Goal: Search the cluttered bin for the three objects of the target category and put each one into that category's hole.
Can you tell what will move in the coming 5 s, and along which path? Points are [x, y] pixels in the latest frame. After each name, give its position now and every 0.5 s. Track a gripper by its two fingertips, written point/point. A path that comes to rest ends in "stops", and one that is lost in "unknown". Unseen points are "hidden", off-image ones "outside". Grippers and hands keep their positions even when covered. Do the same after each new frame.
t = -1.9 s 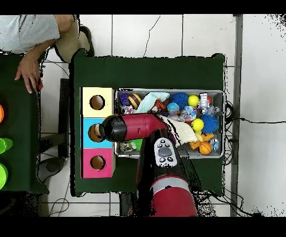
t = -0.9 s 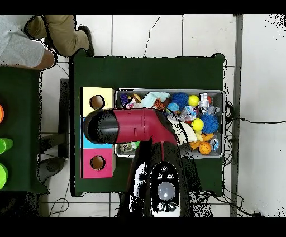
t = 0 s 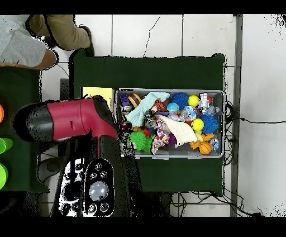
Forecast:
multicoloured patterned cloth: hidden [89, 103] [90, 101] [99, 99] [111, 96] [120, 89] [113, 88] [96, 98] [93, 101] stops
gripper: [77, 114]/[77, 114] [79, 110]/[79, 110] [83, 108]/[83, 108] [89, 106]/[89, 106] [99, 107]/[99, 107] [112, 93]/[112, 93] [109, 90]/[109, 90] [89, 111]/[89, 111] [85, 113]/[85, 113] stops

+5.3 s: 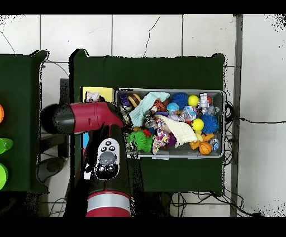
multicoloured patterned cloth: [93, 100] [99, 97] [107, 93] [111, 87] [106, 86] [98, 88] [98, 88] [100, 88] [108, 88] [115, 88] [118, 87]
gripper: [88, 112]/[88, 112] [97, 110]/[97, 110] [104, 105]/[104, 105] [102, 90]/[102, 90] [97, 89]/[97, 89] [91, 94]/[91, 94] [90, 93]/[90, 93] [92, 93]/[92, 93] [101, 92]/[101, 92] [108, 87]/[108, 87] [110, 86]/[110, 86]

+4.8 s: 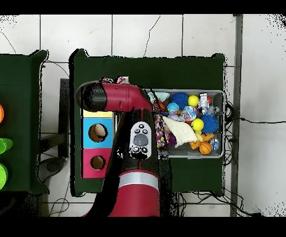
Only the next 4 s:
multicoloured patterned cloth: [118, 87] [118, 87] [118, 87] [117, 90] [116, 93] [115, 93] [114, 93] [111, 93] [102, 94]
gripper: [109, 86]/[109, 86] [109, 87]/[109, 87] [109, 87]/[109, 87] [108, 94]/[108, 94] [107, 97]/[107, 97] [106, 96]/[106, 96] [103, 95]/[103, 95] [100, 95]/[100, 95] [96, 98]/[96, 98]

